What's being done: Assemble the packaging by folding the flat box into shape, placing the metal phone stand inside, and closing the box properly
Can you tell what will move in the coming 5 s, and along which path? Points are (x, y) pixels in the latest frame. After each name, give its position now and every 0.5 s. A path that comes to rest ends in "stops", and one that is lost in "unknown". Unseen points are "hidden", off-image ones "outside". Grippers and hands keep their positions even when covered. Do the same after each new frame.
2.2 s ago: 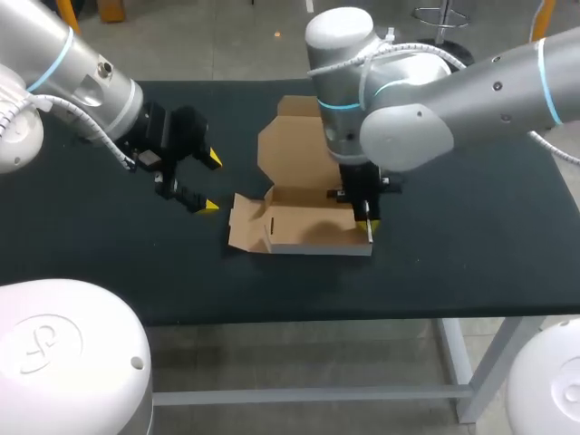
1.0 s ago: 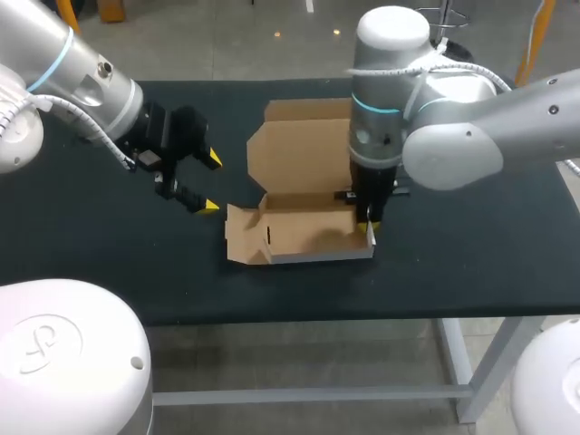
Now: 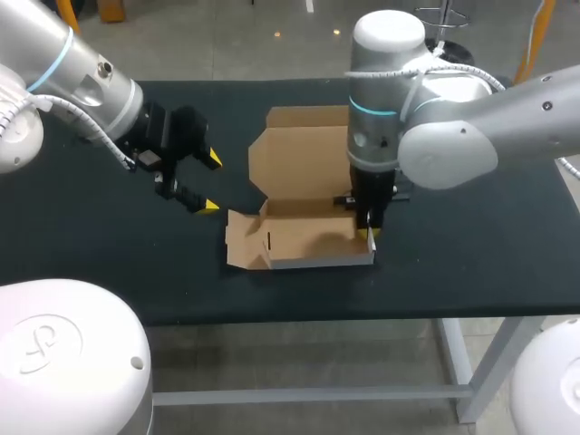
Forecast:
robot's left gripper: (211, 184) (211, 184) (212, 180) (209, 202) (214, 210) (221, 221) (222, 225) (229, 232) (238, 230) (255, 219) (263, 217)

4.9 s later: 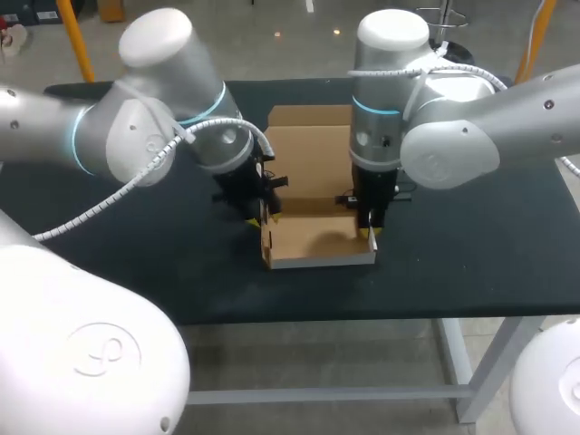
robot's left gripper: (265, 217) (234, 218) (203, 228) (208, 238) (216, 242) (221, 243) (233, 238) (245, 231) stops

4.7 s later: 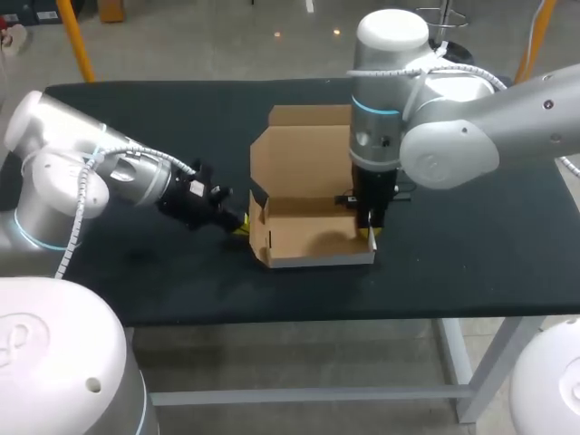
robot's left gripper: (246, 227) (250, 229) (248, 228) (248, 227) (257, 226) (263, 227) (266, 228) (272, 229) stops

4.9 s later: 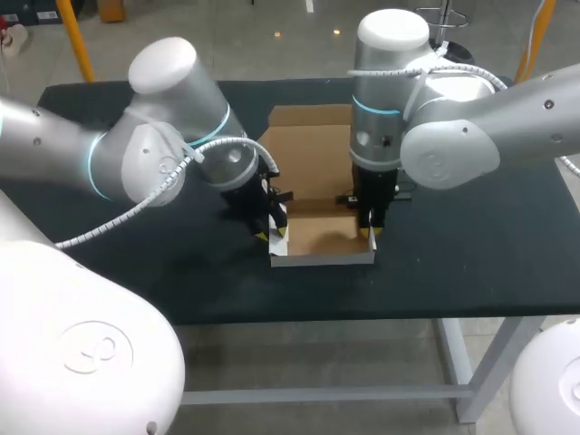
robot's left gripper: (273, 230) (271, 232) (271, 232) (272, 233) (272, 234) (273, 234) (272, 235) (272, 237) (272, 238) (268, 240) (264, 239)
robot's right gripper: (373, 231) (373, 231) (373, 231) (373, 231) (373, 231) (373, 230) (370, 225) (384, 218) (397, 219) (406, 219) (424, 226)

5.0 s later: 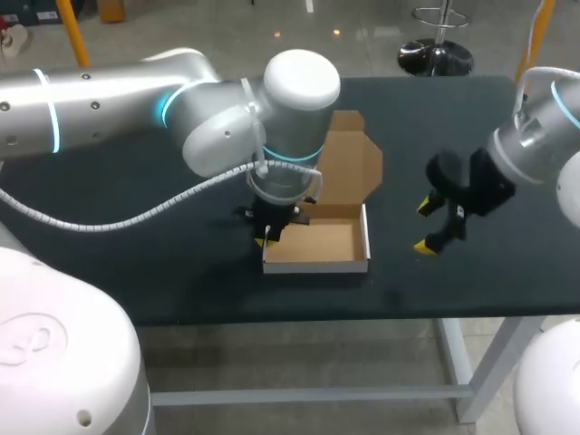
robot's left gripper: (264, 239) (257, 237) (258, 236) (262, 240) (270, 234) (265, 234) (237, 243) (205, 245) (185, 239) (173, 239) (167, 237)
robot's right gripper: (424, 226) (427, 228) (427, 229) (427, 230) (429, 230) (437, 222) (448, 212) (470, 217) (483, 217) (495, 206) (496, 207)

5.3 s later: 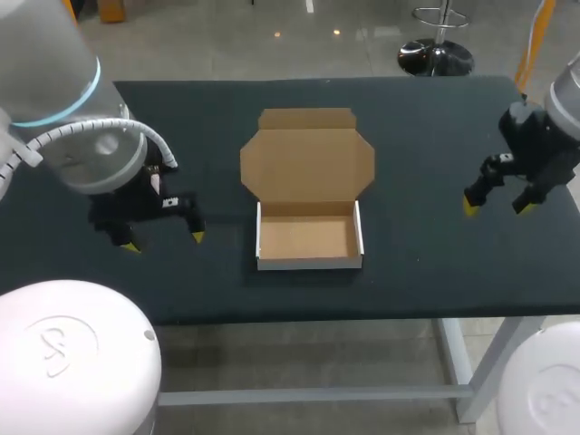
robot's left gripper: (165, 237) (162, 239) (155, 234) (143, 228) (118, 226) (117, 223) (114, 224) (107, 216) (91, 210) (89, 202) (87, 192)

